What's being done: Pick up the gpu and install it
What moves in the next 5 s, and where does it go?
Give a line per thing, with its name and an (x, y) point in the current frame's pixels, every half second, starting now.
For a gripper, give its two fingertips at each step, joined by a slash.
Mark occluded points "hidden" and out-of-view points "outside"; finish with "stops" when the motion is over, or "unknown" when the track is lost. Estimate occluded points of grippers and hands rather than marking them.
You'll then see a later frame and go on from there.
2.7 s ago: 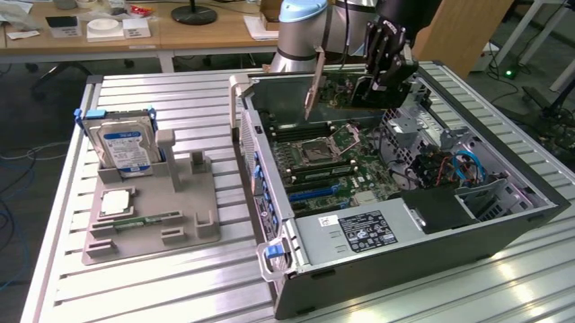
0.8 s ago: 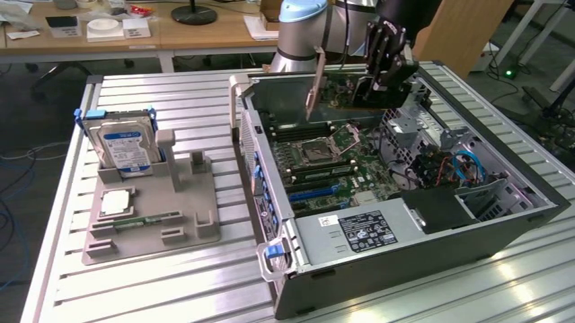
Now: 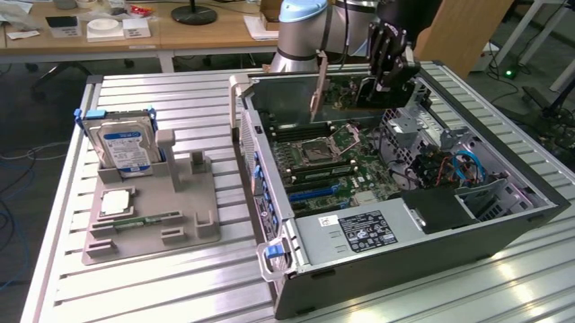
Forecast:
green graphics card: (363, 92) (362, 94) (361, 96) (359, 98) (357, 101) (354, 103) (352, 106) (351, 109) (350, 112) (348, 114) (346, 115)
gripper: (371, 93)/(374, 100) (370, 95)/(374, 102) (369, 96)/(373, 103) (367, 98)/(372, 105) (366, 101)/(371, 108) (362, 103)/(366, 110) (360, 105)/(364, 112) (359, 107)/(363, 114) (358, 110)/(362, 118) (357, 113)/(361, 120) (355, 114)/(359, 122)

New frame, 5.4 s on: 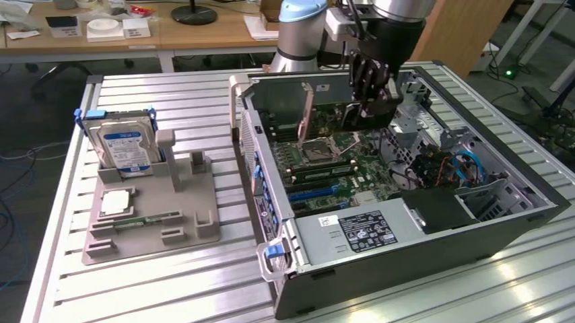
green graphics card: (347, 118) (345, 119) (342, 122) (340, 126) (338, 129) (335, 132) (333, 136) (330, 141) (330, 144) (330, 148) (329, 151)
gripper: (355, 116)/(359, 124) (353, 119)/(357, 126) (349, 121)/(353, 129) (347, 124)/(351, 132) (346, 127)/(351, 135) (343, 130)/(347, 137) (341, 134)/(345, 141) (338, 137)/(341, 145) (337, 141)/(341, 149) (338, 145)/(342, 153) (337, 148)/(341, 156)

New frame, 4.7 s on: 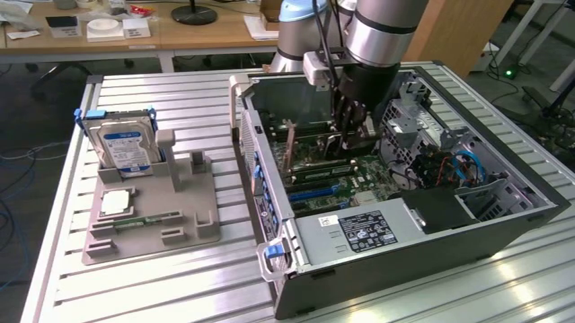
green graphics card: (330, 149) (328, 153) (327, 157) (324, 161) (323, 164) (321, 167) (319, 170) (318, 173) (316, 176) stops
gripper: (338, 146)/(342, 154) (337, 150)/(341, 158) (335, 154)/(339, 162) (333, 158)/(337, 166) (333, 161)/(336, 169) (331, 164)/(334, 172) (329, 167)/(332, 176) (325, 171)/(328, 179) (325, 175)/(328, 183) stops

